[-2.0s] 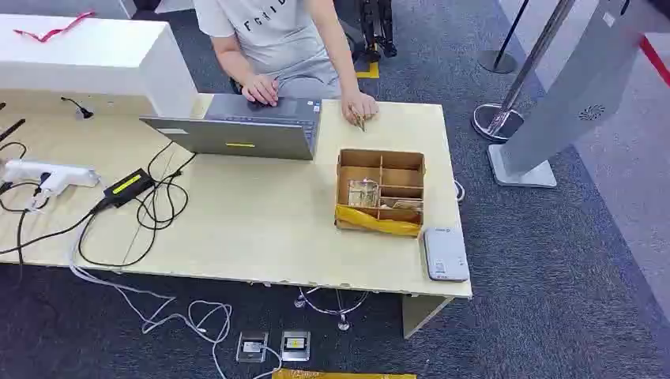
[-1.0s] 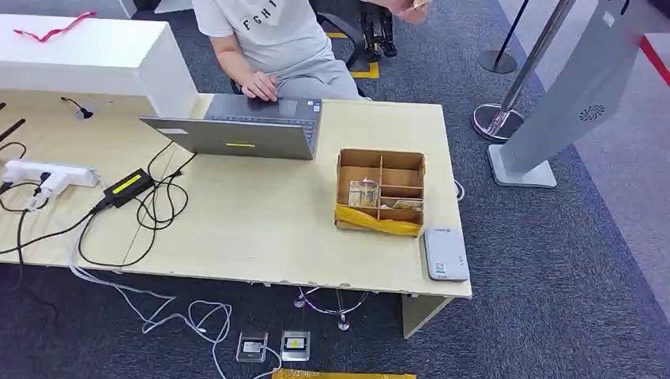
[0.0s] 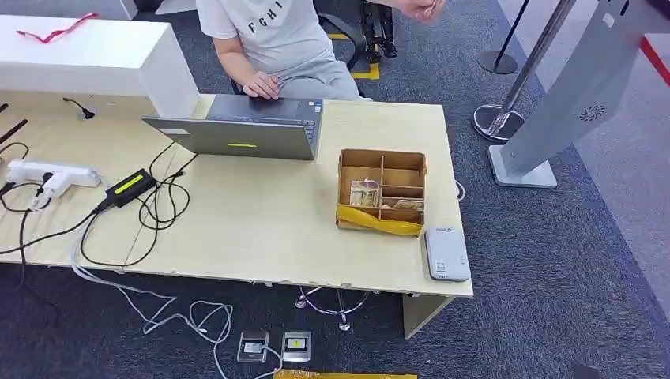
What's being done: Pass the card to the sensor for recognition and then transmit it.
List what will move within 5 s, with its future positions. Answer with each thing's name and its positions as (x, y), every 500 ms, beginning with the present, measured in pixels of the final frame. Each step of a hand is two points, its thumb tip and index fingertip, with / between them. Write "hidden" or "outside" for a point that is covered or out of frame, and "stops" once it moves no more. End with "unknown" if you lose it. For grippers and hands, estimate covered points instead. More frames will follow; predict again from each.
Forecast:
yellow printed card: (432, 4) (443, 20) (442, 38) (438, 72) (428, 121) (434, 157) (445, 167) (457, 159) (460, 171) (456, 197) (450, 216)
robot hand: outside (598, 270)/(623, 235) (593, 139)/(639, 100) (492, 149)/(513, 77) (430, 178)/(438, 104) (430, 183)/(443, 109) (440, 179)/(449, 116) (453, 167)/(454, 136) (458, 177)/(454, 160) (457, 201)/(451, 188) (452, 221)/(444, 208)
human hand on the right: (428, 3)/(439, 4) (437, 20)/(447, 13) (437, 37)/(449, 35) (433, 68)/(447, 67) (426, 115)/(437, 114) (437, 148)/(447, 146) (444, 155)/(454, 153) (440, 142)/(450, 139) (412, 136)/(423, 135) (368, 133)/(380, 138) (348, 124)/(363, 136)

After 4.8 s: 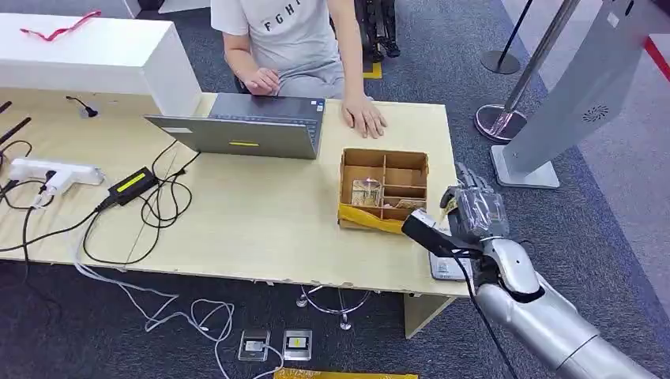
yellow printed card: (448, 210) (453, 224) (465, 235) (457, 240) (462, 239) (484, 188) (446, 151) (418, 154) (409, 156) (390, 139) (367, 117)
robot hand: (450, 216)/(443, 202) (454, 228)/(447, 218) (464, 239)/(459, 228) (459, 244)/(451, 235) (463, 244)/(457, 235) (489, 192)/(484, 177) (451, 156)/(442, 143) (421, 159)/(413, 146) (410, 165)/(407, 145) (411, 176)/(412, 140) (413, 190)/(418, 133)
human hand on the right: (350, 125)/(364, 137) (347, 122)/(361, 134) (347, 122)/(361, 134) (347, 124)/(361, 135) (347, 124)/(361, 135) (346, 124)/(360, 134) (360, 100)/(371, 109) (370, 126)/(376, 147) (389, 132)/(389, 151) (382, 122)/(383, 134) (367, 109)/(372, 115)

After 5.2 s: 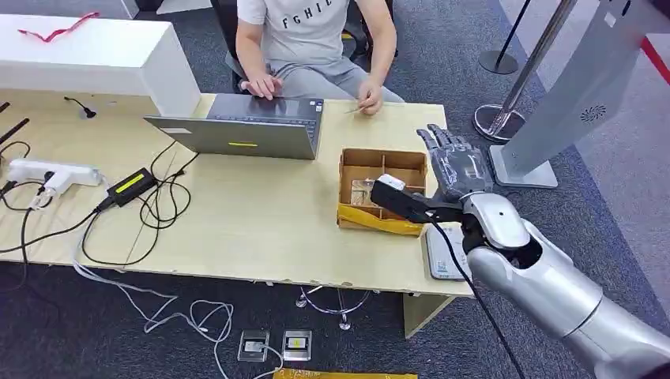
yellow printed card: (358, 109) (359, 111) (360, 112) (361, 114) (363, 115) (366, 116) (364, 119) (361, 122) stops
tan printed card: hidden hidden hidden (407, 204) (407, 204) (407, 204) (407, 204) (406, 205) (405, 206) (403, 204) (394, 183)
robot hand: (415, 196)/(420, 131) (415, 201)/(424, 139) (415, 207)/(428, 146) (416, 213)/(431, 154) (408, 217)/(423, 160) (401, 221)/(414, 167) (401, 221)/(411, 176) (406, 217)/(412, 188) (410, 214)/(412, 197) (409, 211)/(410, 195) (402, 187)/(401, 169)
human hand on the left: (282, 83)/(271, 98) (281, 82)/(270, 97) (280, 81)/(269, 96) (280, 81)/(268, 95) (298, 75)/(290, 90) (317, 68)/(313, 86) outside outside outside outside outside
human hand on the right: (361, 104)/(367, 108) (362, 103)/(367, 108) (363, 103)/(367, 109) (363, 103)/(366, 109) (365, 101)/(367, 110) (366, 99)/(368, 111) (364, 103)/(366, 114) (359, 110)/(362, 120) (356, 115)/(359, 125) (354, 115)/(360, 124) (354, 107)/(360, 115)

